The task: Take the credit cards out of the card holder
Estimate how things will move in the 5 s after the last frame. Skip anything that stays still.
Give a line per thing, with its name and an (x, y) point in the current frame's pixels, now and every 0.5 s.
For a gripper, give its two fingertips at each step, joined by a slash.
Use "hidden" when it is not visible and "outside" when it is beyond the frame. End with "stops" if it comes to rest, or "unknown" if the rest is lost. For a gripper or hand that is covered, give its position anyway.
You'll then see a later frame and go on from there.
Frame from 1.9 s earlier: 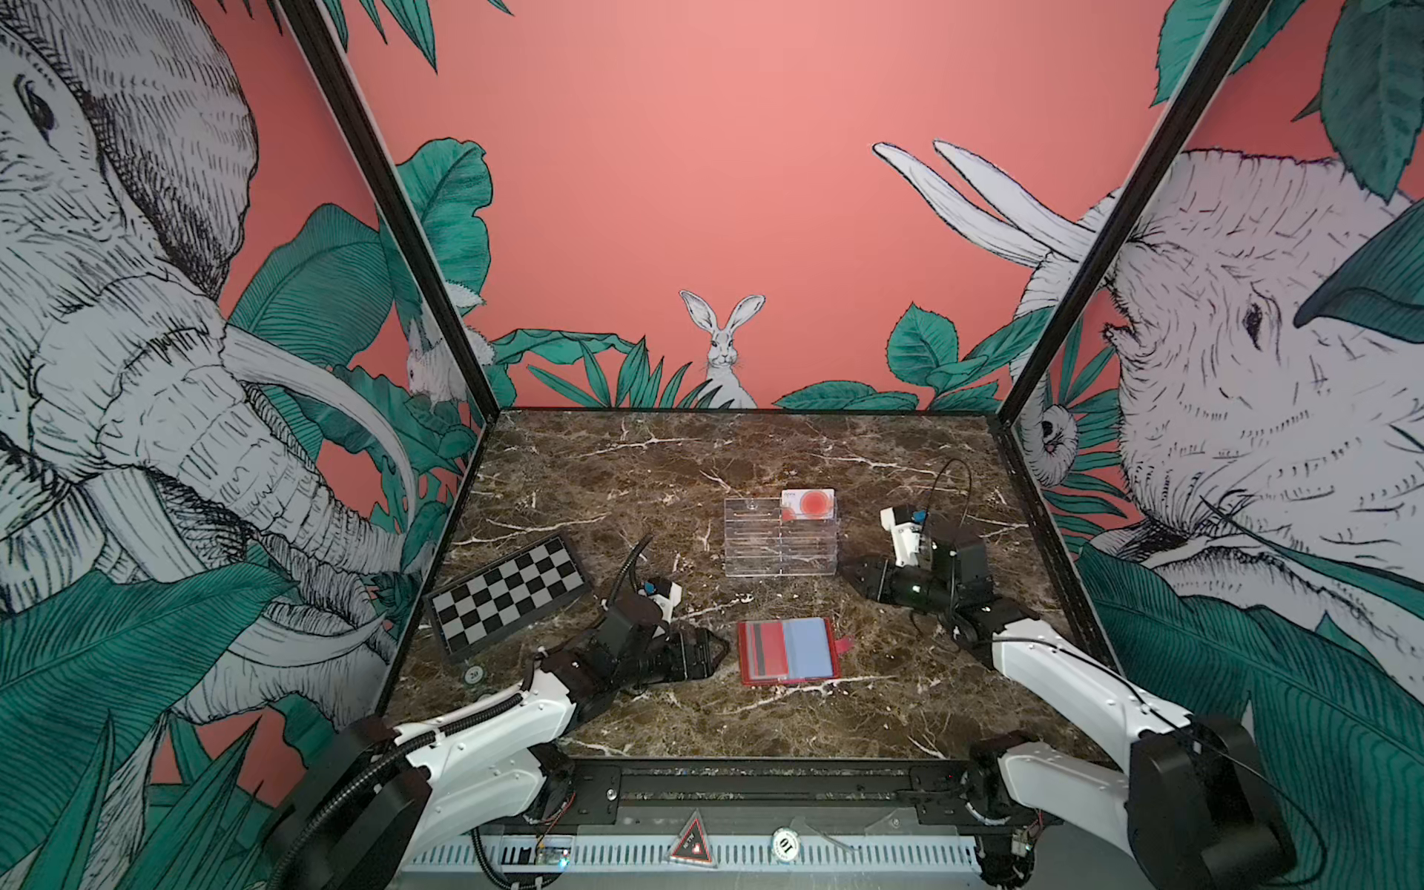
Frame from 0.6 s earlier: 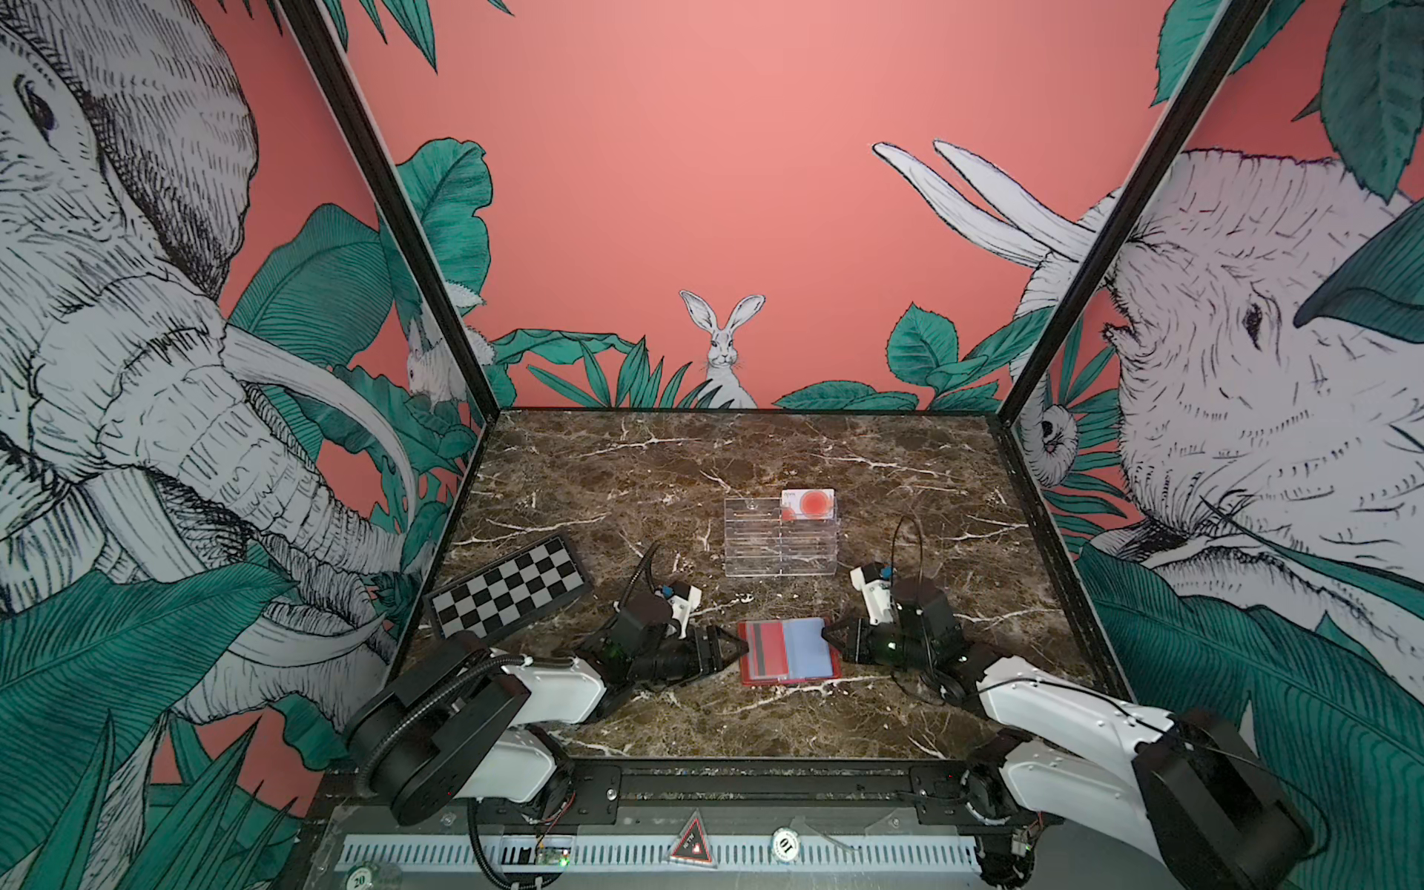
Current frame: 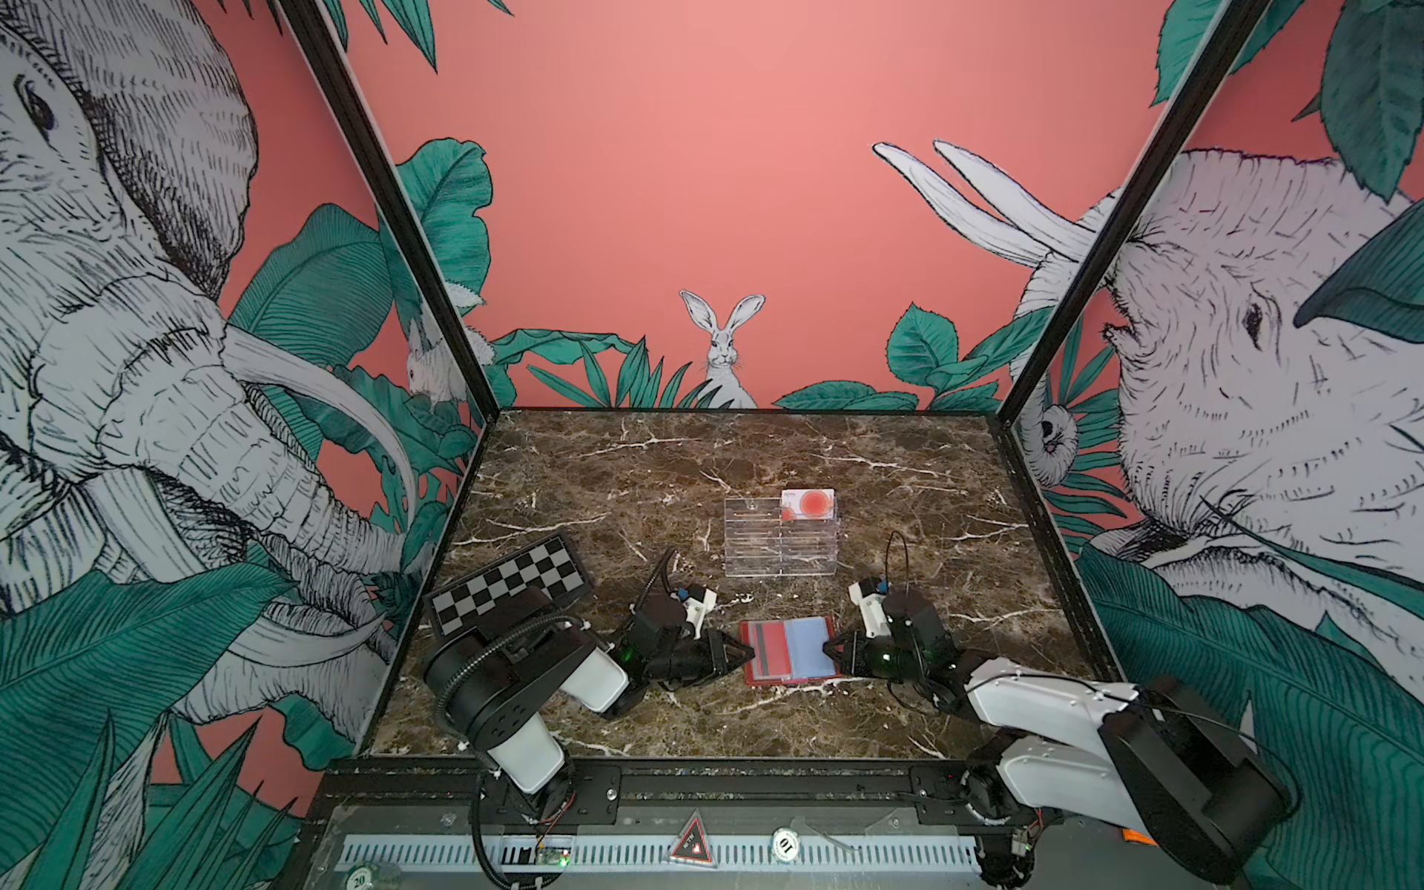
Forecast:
robot's right gripper: (823, 648)/(825, 649) (824, 648)/(826, 649) (822, 643)/(839, 645) (848, 615)/(893, 610) (850, 620)/(897, 616) (832, 633)/(874, 632) (786, 638)/(829, 630) (756, 643)/(801, 630) stops

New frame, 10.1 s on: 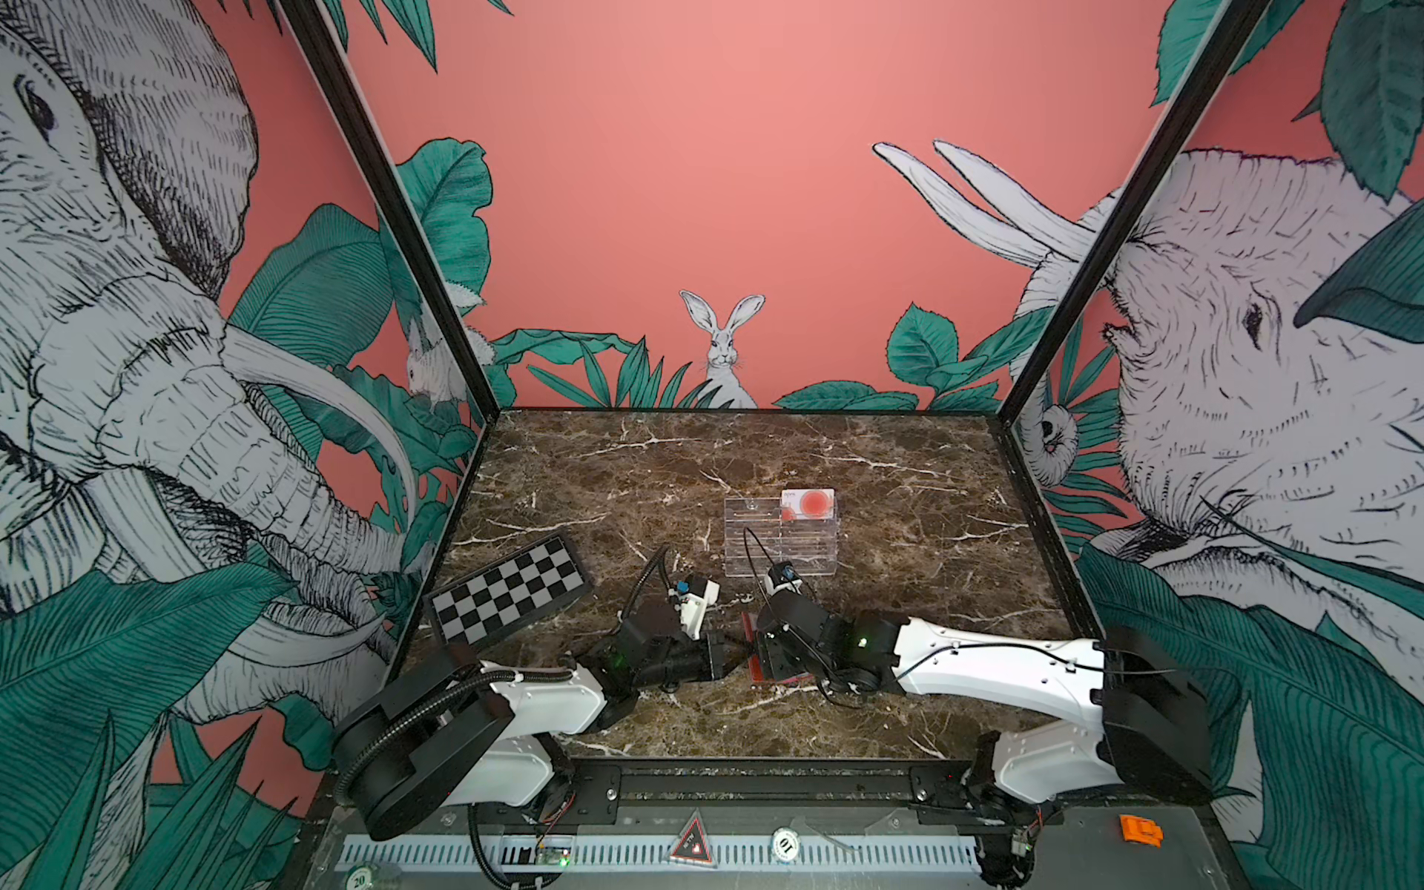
robot's left gripper: (753, 650)/(754, 650) (753, 650)/(754, 650) (753, 650)/(753, 650) (752, 651)/(753, 651) (747, 659)/(747, 659) (731, 662)/(747, 662) (724, 639)/(746, 639) (758, 666)/(773, 664) (769, 660)/(780, 657) stops
robot's right gripper: (754, 644)/(793, 632) (756, 644)/(795, 632) (756, 647)/(795, 636) (764, 645)/(803, 635) (772, 650)/(817, 640) (799, 641)/(841, 636) (814, 637)/(819, 637) (818, 652)/(822, 652) (811, 650)/(813, 651) (812, 647)/(814, 647) (801, 653)/(803, 653)

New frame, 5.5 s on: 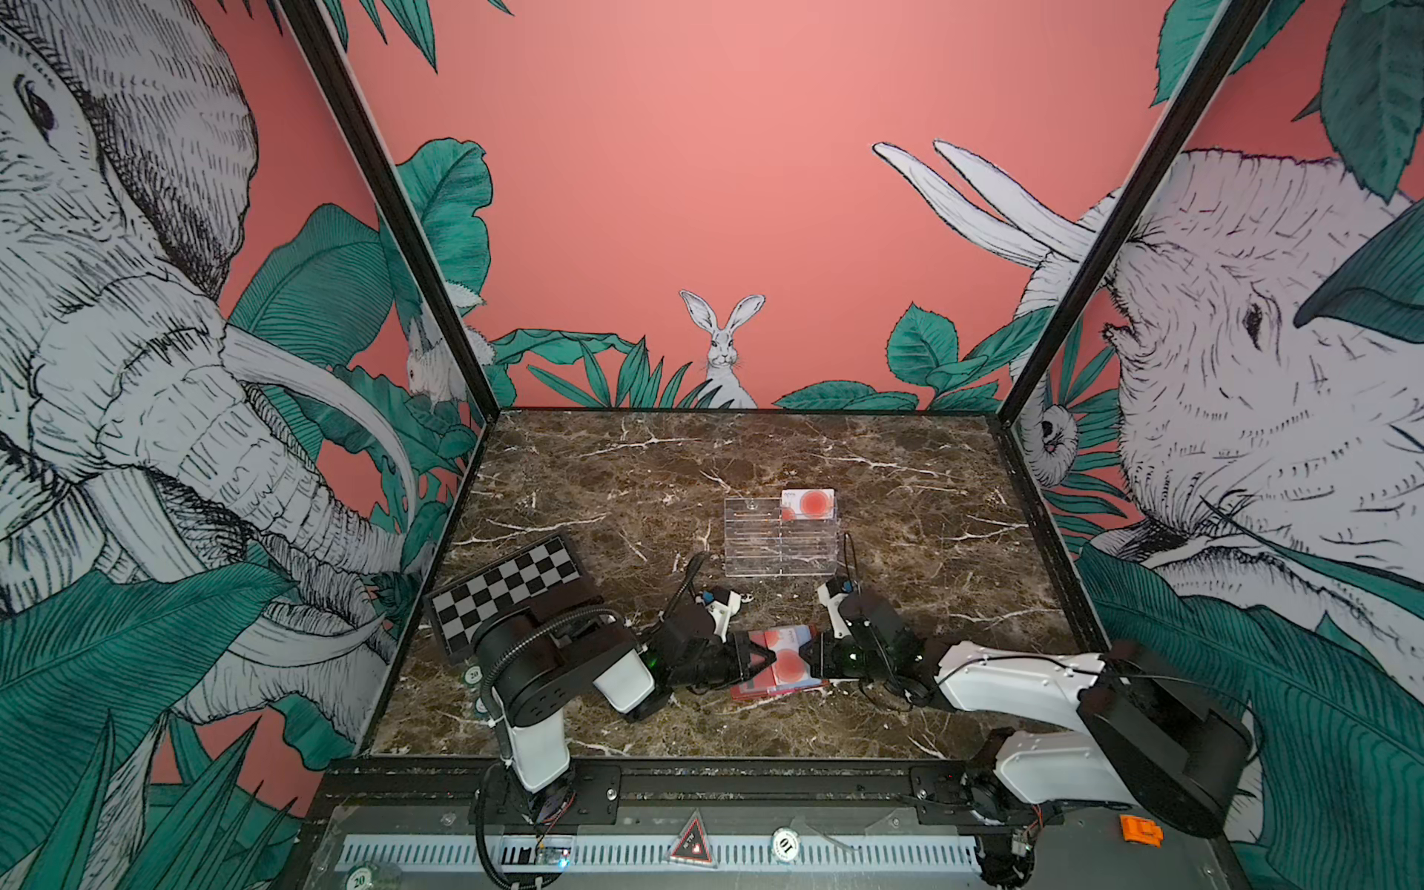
white card with red circle: (790, 656) (777, 658) (763, 657) (767, 632) (797, 591) (809, 575) (813, 573) (819, 580) (829, 594) (837, 594) (841, 588)
robot's left gripper: (773, 658)/(774, 658) (767, 659)/(767, 659) (752, 657)/(753, 657) (749, 637)/(749, 637) (791, 587)/(791, 587) (799, 578)/(799, 578) (802, 576)/(802, 576) (793, 583)/(809, 568) (755, 566)/(788, 560) (706, 548)/(752, 559) (693, 538)/(741, 568)
robot's right gripper: (799, 653)/(801, 653) (801, 651)/(803, 651) (805, 652)/(807, 652) (797, 614)/(826, 615) (810, 580)/(834, 588) (810, 574)/(821, 580) (816, 571)/(817, 571) (822, 578)/(823, 578) (834, 593)/(835, 593) stops

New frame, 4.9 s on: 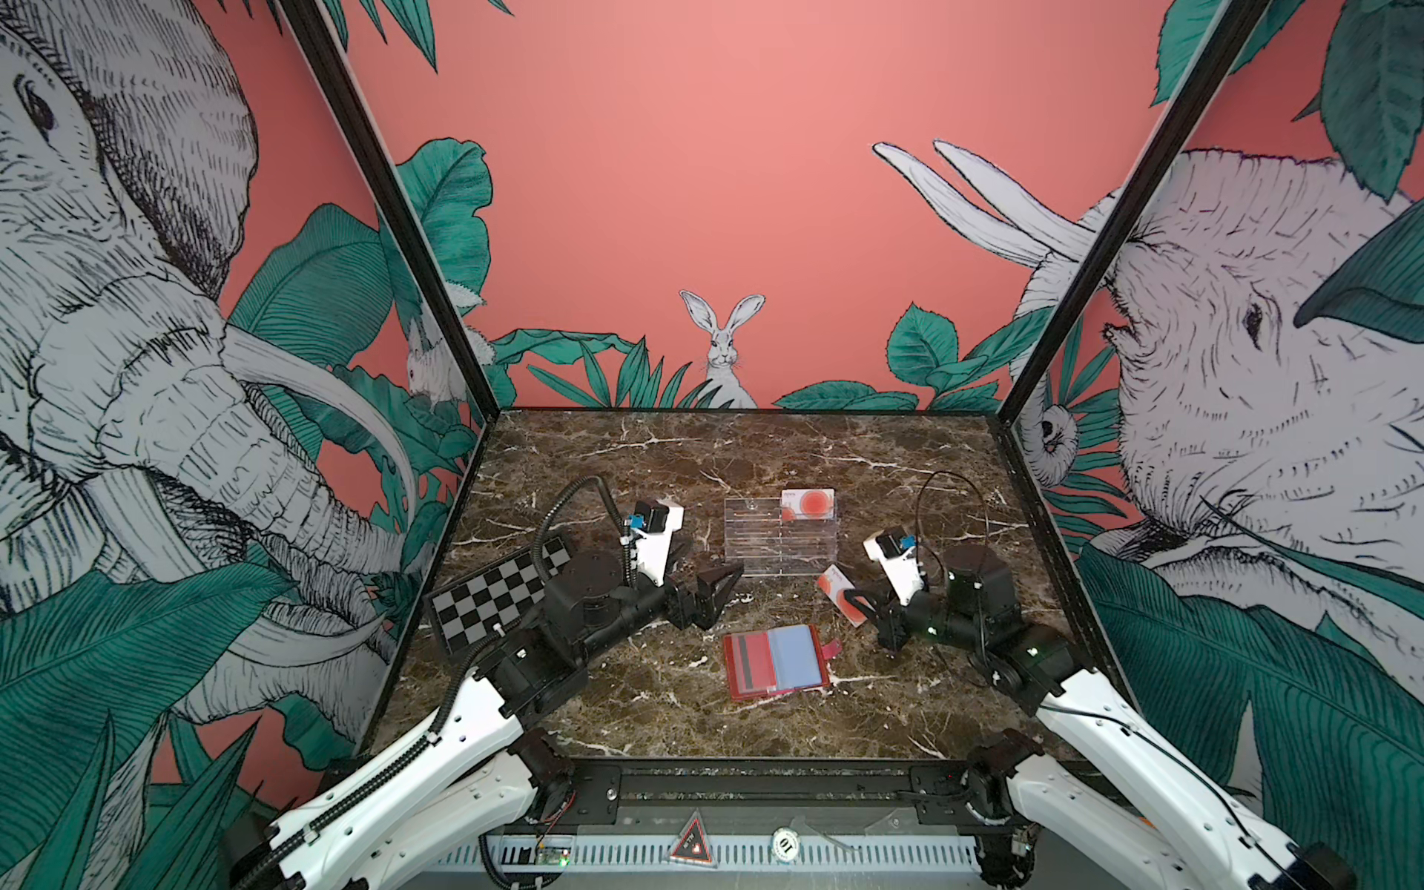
white card with red circle: (843, 594) (834, 566) (824, 538) (814, 510) (812, 500) stops
robot's right gripper: (845, 595)/(847, 594) (833, 589)/(834, 586) (831, 572)/(832, 569) (822, 519)/(822, 517) (816, 493)/(816, 491) (812, 487)/(811, 485) (809, 488)/(809, 486) (803, 490)/(803, 488) (804, 492)/(803, 490) (802, 497)/(800, 488) (807, 472)/(806, 447)

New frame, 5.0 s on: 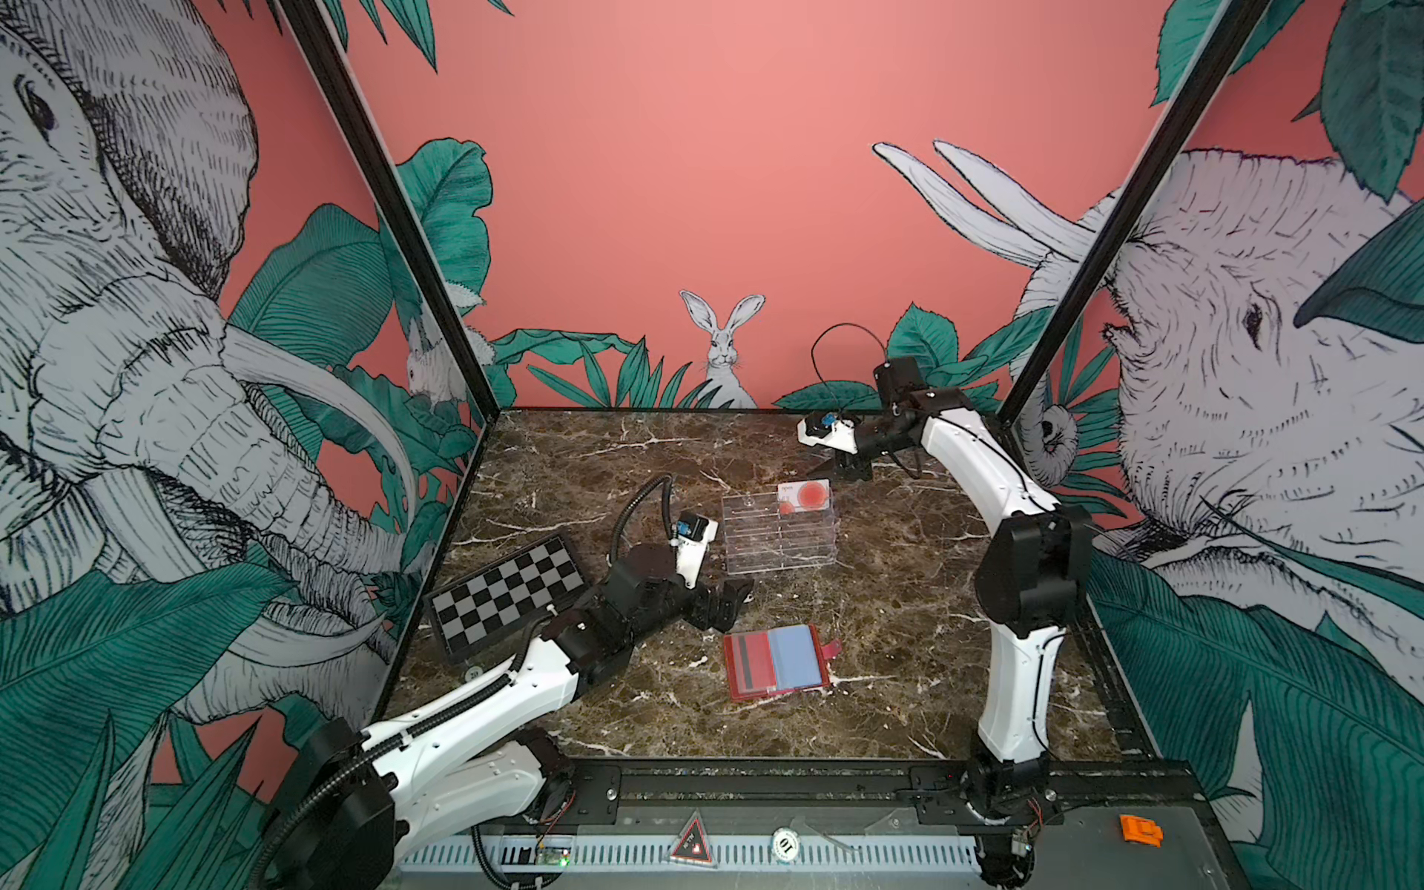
robot's left gripper: (702, 556)/(750, 581) (697, 579)/(744, 594) (686, 637)/(729, 633) (693, 663)/(732, 648) (705, 663)/(741, 646) (711, 662)/(743, 643) (715, 662)/(742, 645) (730, 664)/(743, 656) (731, 659)/(740, 653) (732, 662)/(734, 661) (741, 650)/(741, 650)
robot's right gripper: (806, 475)/(804, 451) (839, 438)/(875, 405) (920, 464)/(972, 462) (899, 528)/(924, 537) (835, 598)/(855, 607) (802, 625)/(824, 631) (796, 637)/(812, 640) stops

